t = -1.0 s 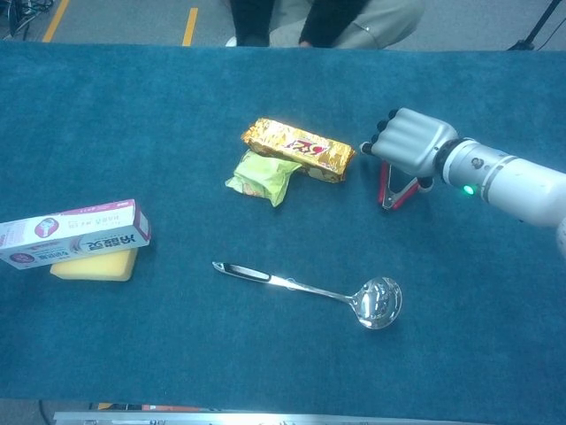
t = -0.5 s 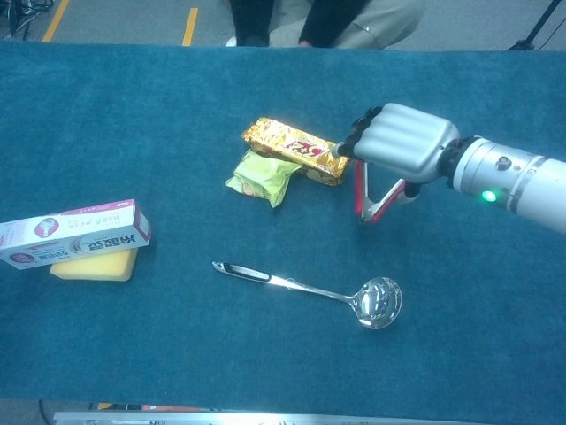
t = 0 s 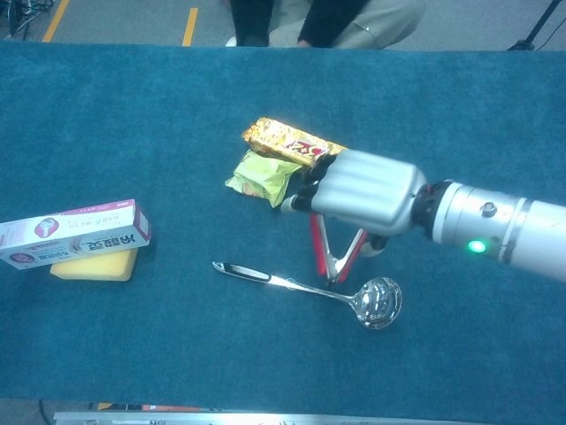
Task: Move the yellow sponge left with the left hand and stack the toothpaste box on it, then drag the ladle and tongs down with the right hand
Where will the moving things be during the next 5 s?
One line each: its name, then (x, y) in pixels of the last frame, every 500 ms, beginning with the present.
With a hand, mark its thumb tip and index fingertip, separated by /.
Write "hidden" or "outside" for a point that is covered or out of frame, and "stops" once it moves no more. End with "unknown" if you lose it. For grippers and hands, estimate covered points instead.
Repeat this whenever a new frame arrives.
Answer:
metal tongs with red grips: (339, 227) (298, 271) (286, 285) (279, 297) stops
gold biscuit pack: (299, 151) (299, 151) (299, 151) (299, 151) (299, 151) (297, 149) (290, 142) (284, 138) stops
right robot hand: (364, 252)/(284, 208) (325, 291)/(241, 253) (325, 291)/(230, 252) (329, 256)/(242, 208) (338, 202)/(269, 145) (342, 180)/(284, 120) (342, 158)/(293, 93) (334, 157)/(280, 93) (317, 187)/(245, 136) (304, 197)/(229, 157) (294, 198)/(227, 161)

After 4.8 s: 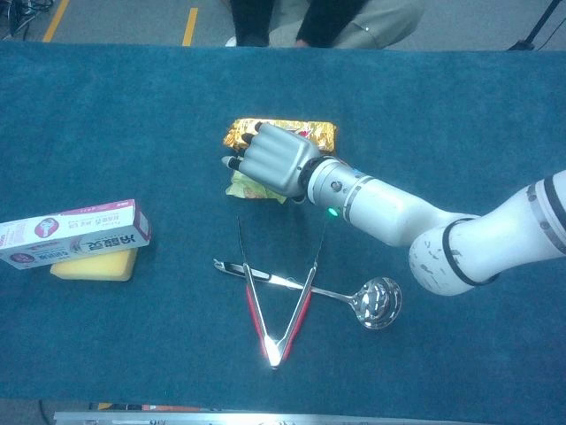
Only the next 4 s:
green snack packet: (261, 178) (267, 179) (268, 139) (312, 122) (317, 125) stops
right robot hand: (295, 200)/(223, 161) (291, 195)/(234, 162) (297, 160)/(250, 117) (337, 141)/(294, 94) (350, 136)/(298, 66) (429, 113)/(392, 27) (544, 104)/(529, 9) outside outside

